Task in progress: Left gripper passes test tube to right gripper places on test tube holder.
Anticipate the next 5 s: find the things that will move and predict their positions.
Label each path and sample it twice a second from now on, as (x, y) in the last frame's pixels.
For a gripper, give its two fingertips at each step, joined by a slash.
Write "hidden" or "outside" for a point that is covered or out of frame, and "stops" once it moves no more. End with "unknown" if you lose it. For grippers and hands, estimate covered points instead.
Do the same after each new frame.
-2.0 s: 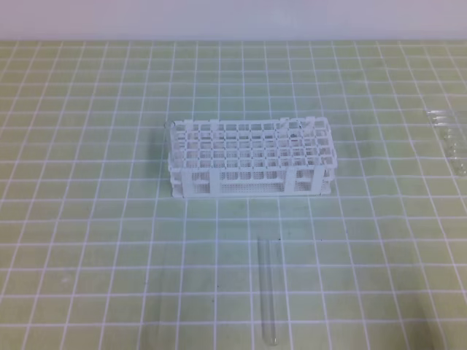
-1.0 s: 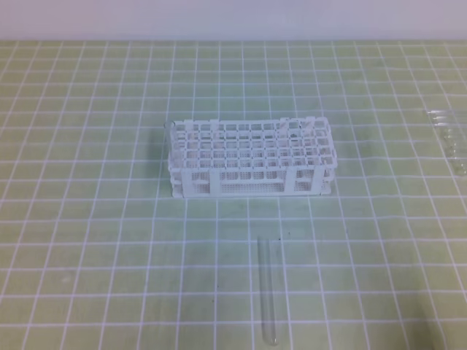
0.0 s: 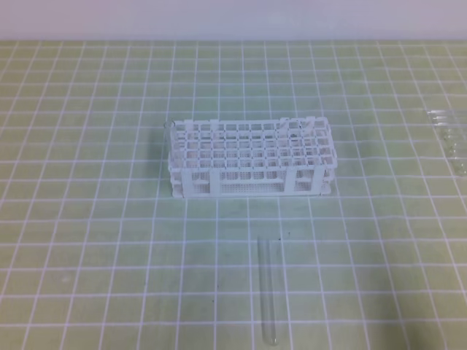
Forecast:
left gripper: outside outside (122, 218)/(130, 246) (227, 241)/(246, 264) (239, 261)/(267, 277) (250, 280)/(289, 291) (254, 297)/(295, 305) (252, 307)/(292, 315) (254, 305)/(291, 314) (258, 302)/(288, 309) (257, 304)/(282, 311)

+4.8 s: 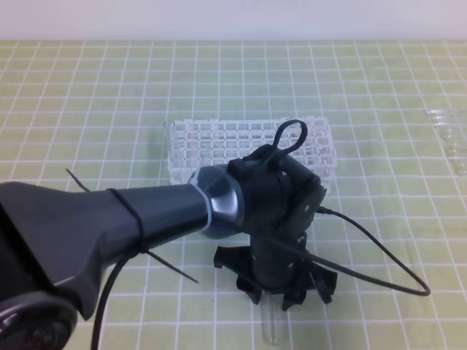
clear glass test tube: (267, 290) (267, 289) (267, 289) (266, 288) (267, 253) (251, 212) (177, 154) (149, 130) (175, 130) (202, 131) (229, 144)
left gripper: (257, 304)/(284, 311) (257, 303)/(279, 310) (256, 303)/(273, 310) (256, 302)/(269, 310) (257, 264)/(270, 272) (242, 220)/(256, 228) (174, 162)/(188, 168) (144, 140)/(162, 148) (172, 138)/(190, 147) (200, 136)/(217, 147) (227, 150)/(243, 163)
right gripper: outside outside outside outside outside outside outside (388, 131)/(392, 119) (385, 102)/(390, 91) (383, 74)/(388, 62) (351, 84)/(355, 73)

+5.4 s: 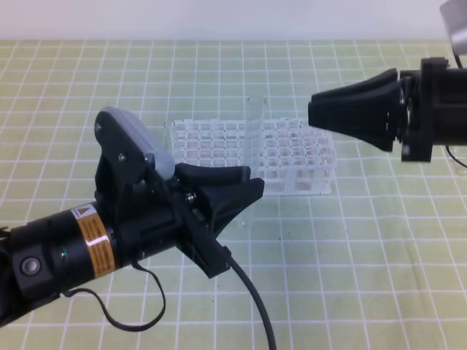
clear glass test tube: (250, 162) (248, 155) (246, 141) (246, 131) (246, 131) (246, 132) (246, 132) (238, 121) (232, 114) (231, 113) (231, 110)
left gripper: (249, 170)/(263, 184) (247, 160)/(262, 174) (247, 148)/(262, 163) (248, 140)/(263, 155) (248, 140)/(263, 155) (247, 141)/(262, 156) (247, 141)/(262, 157) (239, 131)/(256, 145) (234, 124)/(251, 138) (233, 123)/(250, 136) (232, 120)/(249, 133)
right gripper: (309, 114)/(312, 101) (306, 100)/(316, 71) (282, 96)/(297, 64) (253, 93)/(274, 59) (238, 99)/(263, 61) (223, 106)/(251, 62) (208, 112)/(239, 64) (207, 103)/(237, 58) (202, 96)/(232, 52) (193, 87)/(222, 46) (191, 75)/(215, 41)

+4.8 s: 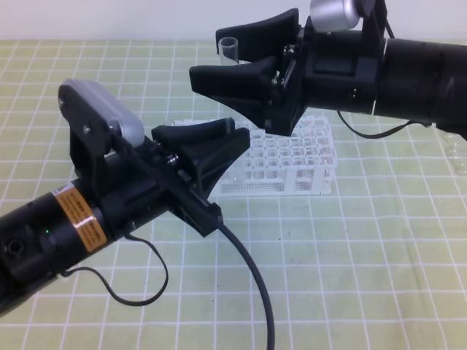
clear glass test tube: (231, 111) (231, 109) (233, 106) (232, 106) (246, 96) (295, 63) (338, 47) (333, 64) (328, 81) (325, 88) (324, 89)
left gripper: (233, 121)/(250, 134) (232, 119)/(248, 132) (230, 117)/(246, 130) (229, 116)/(245, 130) (219, 117)/(239, 135) (163, 109)/(190, 124) (95, 95)/(120, 98) outside outside outside outside
right gripper: (190, 77)/(217, 39) (193, 72)/(212, 44) (194, 67)/(204, 51) (192, 68)/(200, 53) (208, 56)/(218, 42) (263, 21)/(274, 13) (306, 6)/(318, 5) (300, 22)/(313, 16) (294, 38)/(309, 28) (291, 44)/(307, 32) (290, 45)/(306, 32)

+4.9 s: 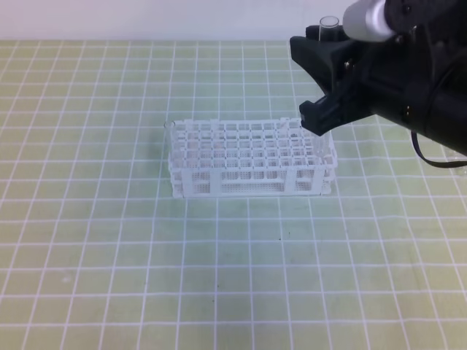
clear glass test tube: (325, 88) (320, 90) (320, 78) (293, 68) (252, 90) (218, 104) (190, 113) (189, 112) (188, 121) (189, 127) (187, 127)
right gripper: (291, 44)/(306, 32) (286, 46)/(302, 34) (290, 30)/(307, 19) (269, 21)/(285, 12) (228, 45)/(244, 36) (195, 61)/(210, 53) (166, 71)/(180, 64) (166, 69)/(180, 63) (167, 79)/(180, 73) (168, 87)/(181, 81) (165, 88)/(179, 81)

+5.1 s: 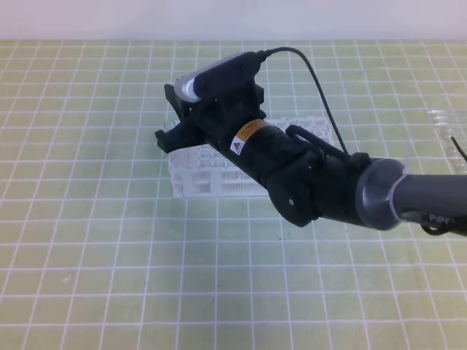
clear glass test tube: (187, 127) (190, 125) (190, 128) (189, 125) (190, 127) (188, 132) (188, 136) (188, 139) (188, 139) (187, 140) (186, 144)
right gripper: (165, 87)/(178, 81) (170, 85)/(183, 79) (169, 89)/(182, 82) (168, 84)/(181, 77) (169, 86)/(181, 79) (168, 92)/(180, 86) (168, 98)/(180, 92) (169, 103)/(181, 96) (169, 103)/(181, 97) (168, 103)/(182, 95) (165, 104)/(187, 92)

